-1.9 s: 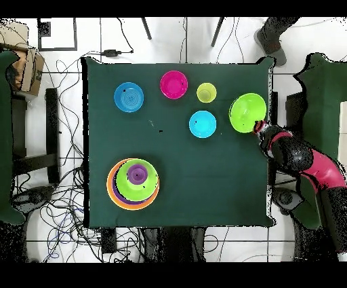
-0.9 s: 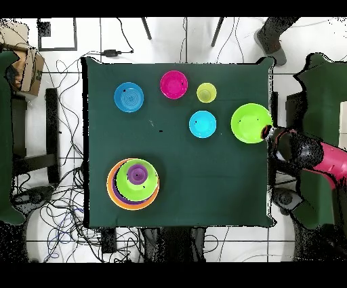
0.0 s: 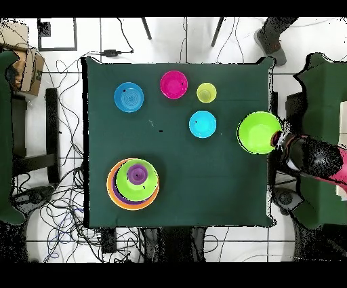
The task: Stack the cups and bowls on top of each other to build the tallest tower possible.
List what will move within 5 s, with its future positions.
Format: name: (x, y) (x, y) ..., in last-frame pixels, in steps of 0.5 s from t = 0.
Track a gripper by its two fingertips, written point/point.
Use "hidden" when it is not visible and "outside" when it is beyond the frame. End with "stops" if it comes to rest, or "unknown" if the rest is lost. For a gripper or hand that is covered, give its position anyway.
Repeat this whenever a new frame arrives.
large lime green bowl: (260, 133) (256, 133) (251, 147) (234, 169) (220, 176) (213, 173) (203, 169) (186, 168) (174, 168) (166, 170) (156, 166)
gripper: (282, 139)/(282, 139) (279, 139)/(279, 139) (273, 154)/(273, 154) (256, 176)/(256, 176) (239, 186)/(239, 186) (235, 185)/(235, 185) (224, 181)/(224, 181) (204, 182)/(204, 182) (193, 182)/(193, 182) (184, 185)/(184, 185) (173, 181)/(173, 181)

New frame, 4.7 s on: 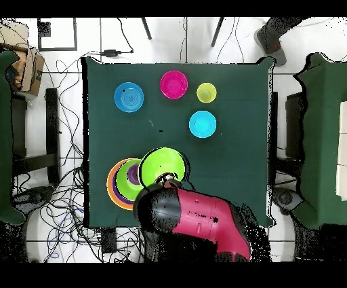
large lime green bowl: (162, 171) (151, 162) (144, 155) (142, 151) (143, 151) (138, 153) (132, 155) (135, 154) (151, 141) (150, 133) (150, 130)
gripper: (180, 185)/(180, 185) (168, 177)/(168, 177) (158, 170)/(158, 170) (155, 165)/(155, 165) (158, 165)/(158, 165) (152, 167)/(152, 167) (146, 170)/(146, 170) (149, 170)/(149, 170) (151, 164)/(156, 176) (157, 169)/(162, 181) (179, 167)/(182, 180)

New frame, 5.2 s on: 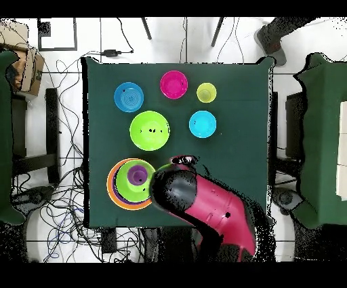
gripper: (192, 163)/(195, 175) (211, 156)/(213, 167) (207, 141)/(211, 152) (196, 128)/(201, 138) (175, 112)/(181, 121) (160, 108)/(167, 116) (152, 110)/(160, 118) (150, 108)/(158, 116) (150, 107)/(158, 115) (156, 114)/(164, 122) (166, 125)/(174, 133)

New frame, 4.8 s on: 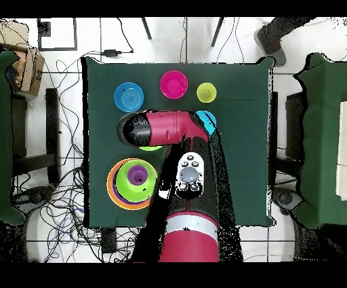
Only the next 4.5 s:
gripper: (161, 118)/(168, 126) (169, 129)/(176, 136) (170, 141)/(178, 148) (168, 143)/(176, 150) (165, 142)/(173, 149) (160, 143)/(168, 150) (156, 143)/(164, 150) stops

